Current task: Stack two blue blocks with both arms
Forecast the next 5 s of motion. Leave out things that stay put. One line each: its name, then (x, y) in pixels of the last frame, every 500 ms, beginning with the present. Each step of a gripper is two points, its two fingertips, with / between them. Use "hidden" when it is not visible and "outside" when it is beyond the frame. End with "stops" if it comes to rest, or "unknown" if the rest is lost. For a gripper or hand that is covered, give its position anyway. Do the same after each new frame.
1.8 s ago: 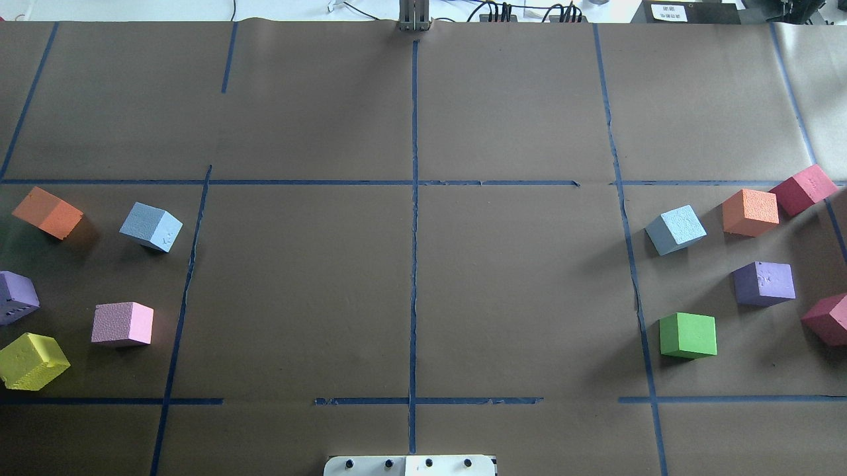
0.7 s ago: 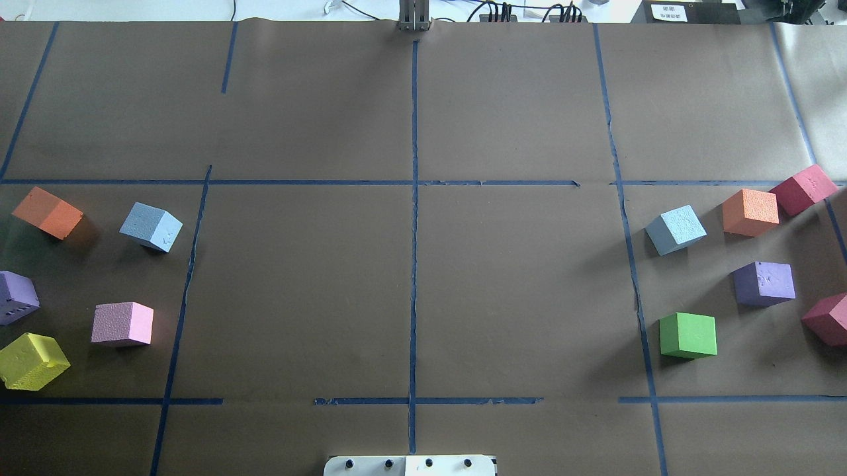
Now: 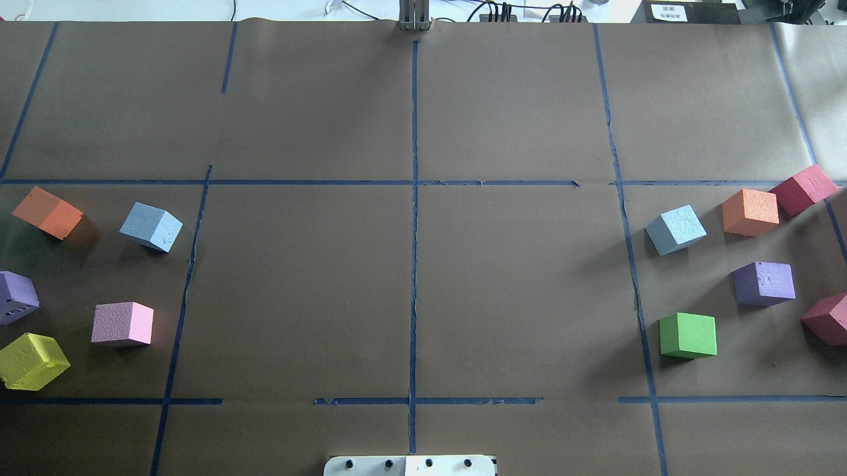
light blue block: (676, 230) (676, 230) (676, 230) (676, 230) (676, 230) (666, 227) (622, 214) (579, 200) (518, 202) (434, 221) (411, 230)
robot's right gripper: outside (790, 147)/(844, 147) (702, 188)/(751, 181) (667, 206)/(712, 197) (656, 226)/(700, 215) (654, 237)/(697, 226) (659, 231)/(686, 224) (606, 192)/(633, 188) (480, 203)/(509, 203) (407, 226)/(435, 228) (397, 232)/(425, 235)

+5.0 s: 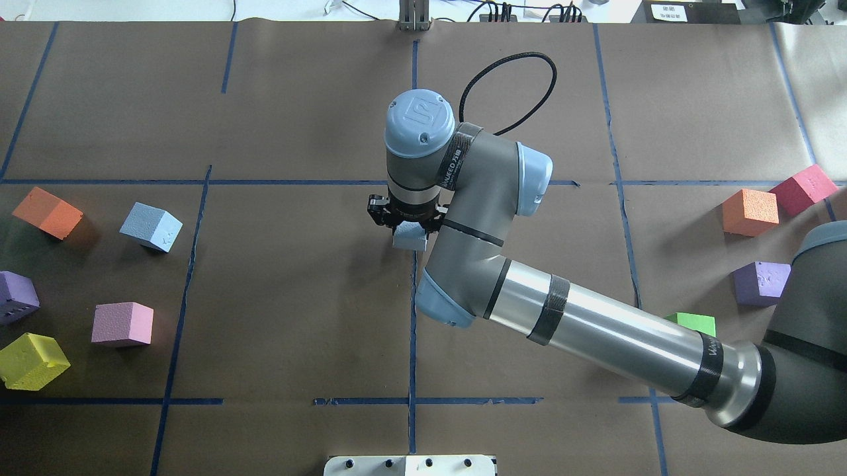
light blue block: (151, 227) (151, 227) (151, 227) (151, 227) (151, 227) (151, 227) (151, 227) (151, 227) (151, 227) (152, 227) (169, 215)
robot's left gripper: outside outside outside outside outside outside/(30, 178) (79, 193)/(126, 209) (112, 215)/(156, 228) (131, 223)/(173, 237) (139, 230)/(175, 242) (148, 228)/(175, 236)
robot's right gripper: (397, 232)/(425, 235) (399, 238)/(428, 241) (388, 231)/(435, 235) (389, 195)/(445, 203) (485, 153)/(548, 163) (633, 108)/(697, 107) (746, 110)/(807, 102) (817, 124)/outside (836, 129)/outside (838, 130)/outside outside

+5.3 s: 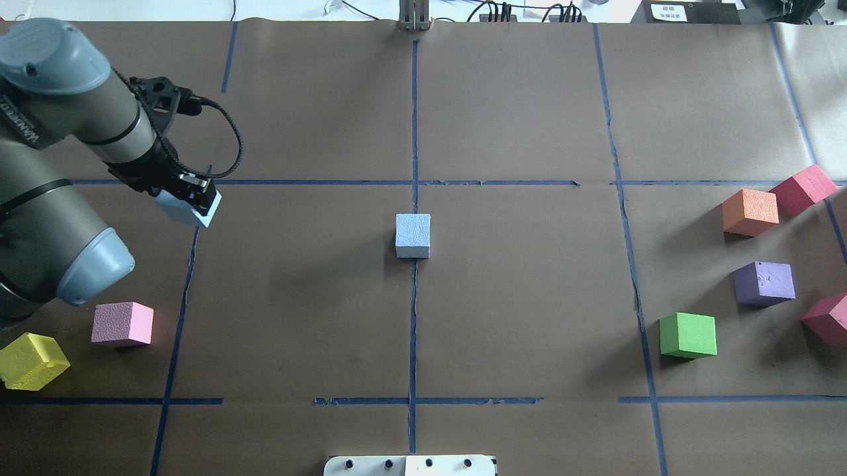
light blue block: (189, 201) (281, 185) (359, 201) (387, 211) (400, 217) (410, 222) stops
robot's left gripper: (176, 207)/(206, 214) (260, 186)/(293, 190) (352, 201)/(385, 204) (387, 218)/(418, 219) (399, 228)/(430, 228) (398, 229)/(429, 229) (396, 229)/(427, 229) (398, 229)/(428, 229) (394, 226)/(435, 225) (394, 222)/(445, 218) (390, 209)/(442, 205)

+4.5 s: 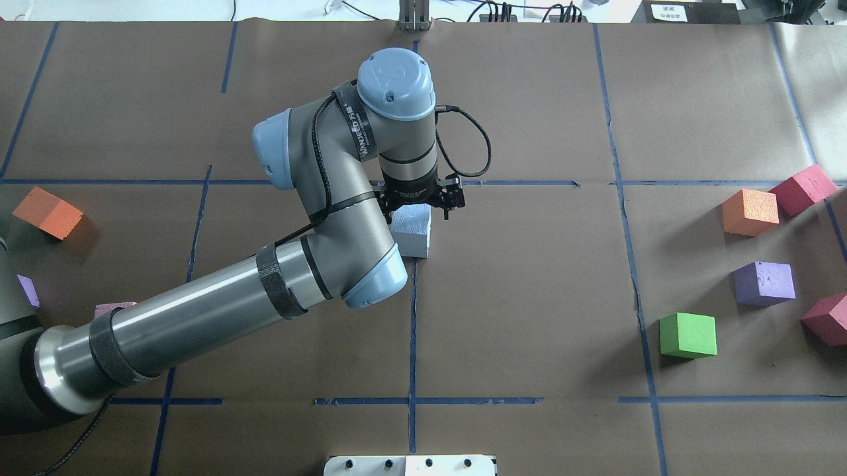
robot's left gripper: (394, 222)/(445, 218) (390, 210)/(442, 205) (363, 188)/(420, 182) (211, 166)/(274, 170) (11, 132)/(72, 144) outside outside outside outside stops

